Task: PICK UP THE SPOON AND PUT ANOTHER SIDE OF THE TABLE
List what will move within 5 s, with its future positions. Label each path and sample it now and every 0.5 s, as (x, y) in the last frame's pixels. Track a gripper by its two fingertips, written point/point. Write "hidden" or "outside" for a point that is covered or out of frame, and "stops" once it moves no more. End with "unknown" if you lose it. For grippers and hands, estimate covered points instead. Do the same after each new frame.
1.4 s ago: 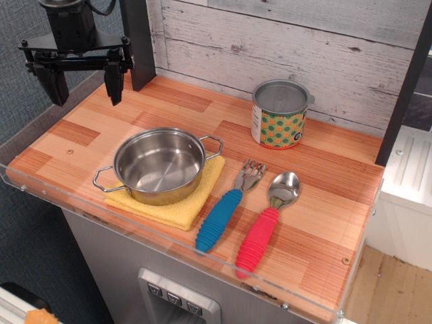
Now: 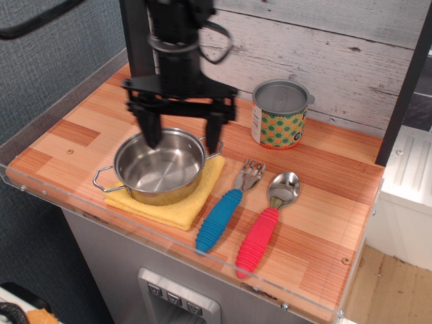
red-handled spoon: (267, 223) (267, 223) (267, 223) (267, 223) (267, 223) (268, 224) (261, 209) (218, 169) (167, 144) (120, 125) (108, 126)
black robot gripper: (153, 148)/(212, 153) (194, 178)/(252, 188) (224, 204)/(282, 219) (234, 217)/(287, 233) (241, 225)/(287, 240) (248, 232)/(284, 243) (243, 215)/(272, 225) (203, 176)/(230, 184) (153, 149)/(178, 158) (105, 130)/(129, 139) (93, 131)/(116, 141)

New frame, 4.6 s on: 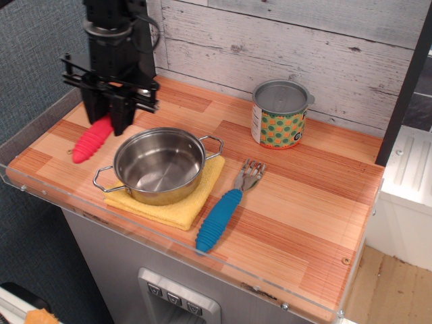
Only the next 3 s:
red-handled spoon: (110, 122) (108, 128) (106, 134) (104, 140) (101, 143) (99, 145) (98, 146)
black robot gripper: (95, 126)/(119, 136) (93, 132)/(116, 142) (91, 139)/(112, 148) (88, 146)/(109, 155) (84, 145)/(110, 155) (79, 143)/(112, 153) (76, 142)/(113, 152)

